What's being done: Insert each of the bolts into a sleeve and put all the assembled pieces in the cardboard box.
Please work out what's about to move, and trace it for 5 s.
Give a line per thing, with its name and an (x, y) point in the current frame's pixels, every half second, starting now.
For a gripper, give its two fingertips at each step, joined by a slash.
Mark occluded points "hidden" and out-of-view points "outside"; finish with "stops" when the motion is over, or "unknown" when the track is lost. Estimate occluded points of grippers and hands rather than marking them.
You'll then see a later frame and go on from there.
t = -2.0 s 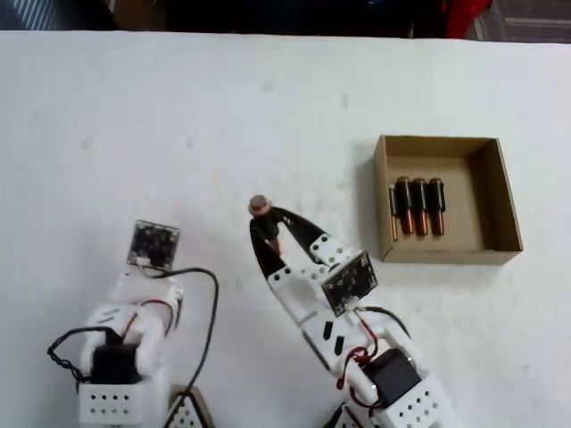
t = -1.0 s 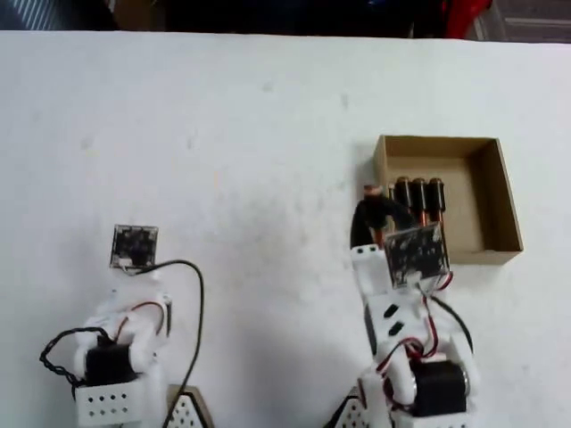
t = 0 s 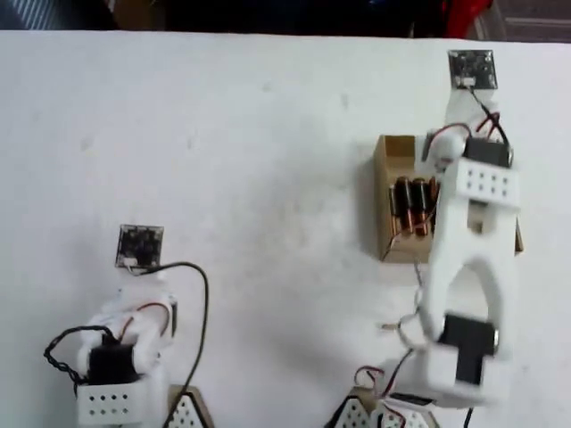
copper bolt in black sleeve: (437, 196) (453, 199) (451, 200) (451, 200) (451, 200) hidden hidden (451, 200) stops
right gripper: (430, 190)/(447, 192) (445, 191)/(461, 194) (443, 193)/(460, 196) (443, 183)/(462, 187) (442, 171)/(463, 175) (416, 159)/(438, 157) (385, 160)/(408, 154) (385, 209)/(405, 204) (385, 236)/(401, 233) (385, 246)/(398, 244) (387, 235)/(398, 234)

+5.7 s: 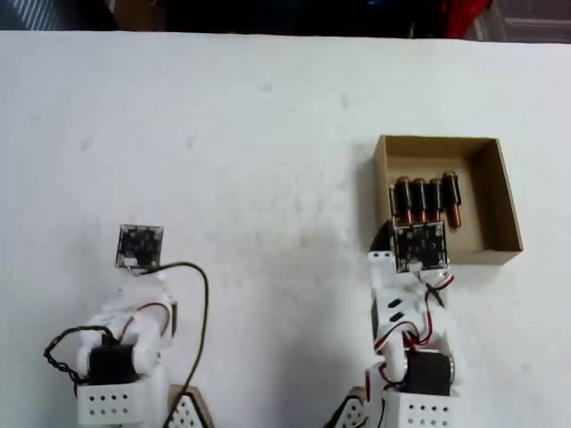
right gripper: (389, 221)/(399, 220) (379, 244)/(389, 243) (376, 268)/(386, 266) (376, 289)/(386, 287) (378, 291)/(387, 290) (379, 294)/(389, 293) stops

